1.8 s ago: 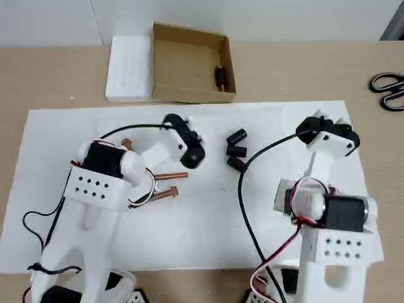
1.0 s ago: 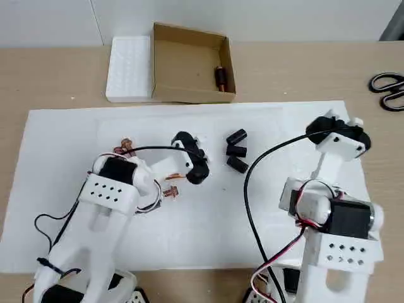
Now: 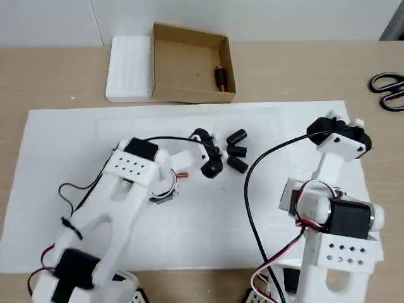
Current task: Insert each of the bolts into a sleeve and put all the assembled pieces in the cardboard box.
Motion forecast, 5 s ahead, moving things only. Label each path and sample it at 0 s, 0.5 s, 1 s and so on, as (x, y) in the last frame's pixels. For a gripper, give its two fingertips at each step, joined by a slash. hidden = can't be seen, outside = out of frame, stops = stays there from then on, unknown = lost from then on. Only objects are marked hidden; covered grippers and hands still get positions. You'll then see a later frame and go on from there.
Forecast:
copper bolt: (157, 196) hidden hidden hidden hidden hidden hidden hidden (146, 117) (140, 151) (161, 164)
black sleeve: hidden hidden hidden hidden hidden hidden hidden hidden (221, 172) (216, 193) (200, 198)
left gripper: (158, 182)/(164, 201) (160, 184)/(166, 201) (160, 184)/(167, 201) (163, 188)/(167, 199) (165, 190)/(167, 198) (167, 161)/(170, 168) (162, 132)/(168, 138) (148, 116)/(158, 117) (134, 100)/(148, 96) (125, 137)/(141, 131) (146, 150)/(163, 145)
right gripper: (294, 197)/(307, 201) (294, 197)/(307, 201) (294, 197)/(307, 201) (294, 197)/(307, 201) (294, 197)/(307, 201) (294, 197)/(307, 201) (280, 193)/(294, 196) (245, 184)/(261, 183) (210, 175)/(228, 171) (206, 197)/(224, 191) (191, 202)/(207, 195)

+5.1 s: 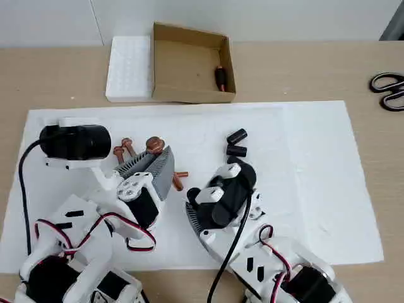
copper bolt: (167, 166) (173, 169) (181, 177) (187, 188) (189, 191) (190, 194) (193, 198) (198, 201) (205, 195) hidden (223, 114)
black sleeve: (196, 198) (194, 198) (194, 198) (195, 198) (194, 198) (193, 198) (194, 199) (198, 202) (205, 197) hidden hidden
left gripper: (151, 151)/(169, 146) (159, 155)/(176, 150) (168, 163)/(185, 160) (174, 173)/(192, 173) (176, 174)/(194, 179) (178, 175)/(196, 185) (175, 170)/(197, 182) (165, 155)/(196, 166) (144, 129)/(181, 133) (126, 88)/(161, 82) (111, 67)/(127, 65)
right gripper: (187, 203)/(203, 194) (184, 201)/(201, 192) (184, 201)/(199, 189) (186, 203)/(199, 189) (186, 204)/(199, 190) (186, 204)/(200, 192) (186, 203)/(201, 193) (186, 200)/(204, 193) (195, 200)/(212, 191) (221, 167)/(236, 161) (218, 125)/(232, 121)

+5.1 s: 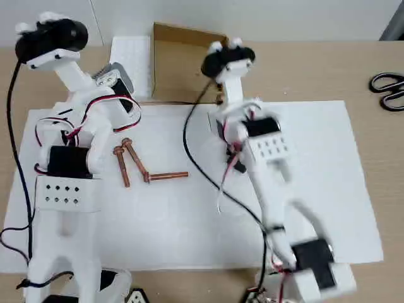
copper bolt: (223, 114) (208, 67) (187, 64) (195, 68) (211, 74) hidden hidden hidden hidden (218, 76) (218, 76)
left gripper: (109, 64)/(120, 64) (109, 65)/(120, 66) (110, 72)/(120, 72) (110, 75)/(121, 75) (111, 76)/(122, 76) (111, 85)/(122, 85) (111, 98)/(122, 98) (111, 110)/(122, 110) (111, 117)/(123, 117) (112, 122)/(124, 122) (112, 122)/(124, 122)
right gripper: (216, 117)/(230, 113) (201, 71)/(215, 68) (181, 69)/(195, 65) (177, 70)/(196, 64) (178, 71)/(203, 64) (184, 77)/(209, 70) (192, 86)/(216, 80) (201, 95)/(222, 90) (210, 113)/(232, 106) (214, 126)/(238, 117) (225, 133)/(246, 122)

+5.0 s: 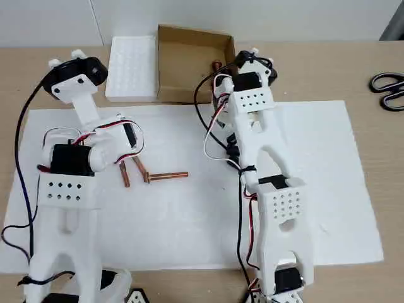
black sleeve: (237, 137) (237, 137) (237, 137) (239, 136) (241, 130) (244, 117) (255, 114) (273, 142) (288, 176) (293, 182) (292, 184)
left gripper: (112, 122)/(124, 122) (111, 115)/(122, 115) (111, 115)/(122, 115) (111, 115)/(122, 115) (110, 113)/(121, 112) (107, 107)/(118, 106) (97, 97)/(109, 93) (91, 110)/(107, 104) (103, 140)/(121, 134) (114, 153)/(136, 145) (117, 159)/(141, 151)
right gripper: (225, 133)/(246, 122) (227, 137)/(247, 127) (230, 136)/(246, 131) (233, 133)/(245, 137) (237, 125)/(245, 135) (240, 112)/(248, 122) (251, 109)/(259, 119) (268, 136)/(277, 147) (284, 170)/(292, 181) (289, 175)/(298, 187) (288, 178)/(297, 189)

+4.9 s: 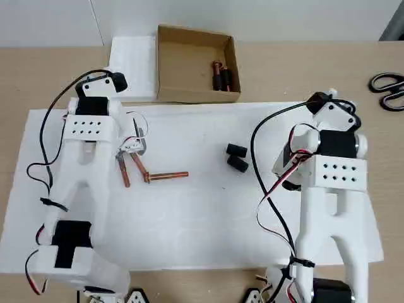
copper bolt: (122, 166) (122, 166) (122, 166) (122, 166) (122, 166) (122, 166) (121, 166) (125, 136) (109, 123) (97, 173) (134, 162)
black sleeve: (292, 184) (292, 184) (292, 184) (292, 184) (292, 184) (292, 184) (292, 184) hidden (262, 158) (252, 192) (212, 196)
left gripper: (118, 160)/(143, 151) (110, 155)/(135, 147) (106, 161)/(129, 151) (103, 153)/(124, 145) (113, 164)/(130, 157) (114, 163)/(128, 158) (115, 162)/(124, 158) (119, 129)/(128, 126) (101, 108)/(114, 105) (86, 160)/(101, 157) (121, 150)/(137, 145)
right gripper: (288, 178)/(297, 189) (288, 178)/(297, 189) (288, 178)/(297, 189) (288, 178)/(297, 189) (288, 178)/(297, 189) (288, 178)/(297, 189) (288, 178)/(297, 189) (273, 157)/(286, 163) (252, 161)/(270, 160) (242, 197)/(260, 192) (203, 201)/(220, 192)

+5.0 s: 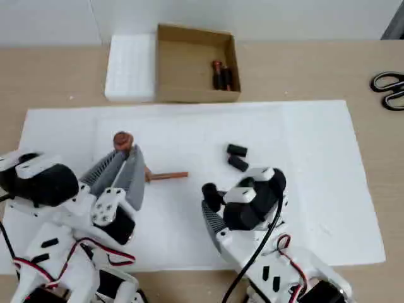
copper bolt: (134, 162) (155, 163) (170, 168) (175, 171) (174, 171) (174, 170) (173, 170) (172, 170) (173, 168) (176, 164) (178, 162)
black sleeve: (212, 196) (194, 198) (187, 199) stops
left gripper: (121, 150)/(137, 145) (141, 153)/(157, 148) (156, 157)/(172, 154) (161, 159)/(177, 156) (161, 158)/(176, 155) (162, 157)/(176, 155) (161, 157)/(175, 155) (160, 157)/(174, 156) (161, 155)/(175, 154) (165, 150)/(179, 150) (167, 147)/(181, 147)
right gripper: (203, 201)/(220, 192) (186, 204)/(201, 191) (178, 205)/(194, 191) stops

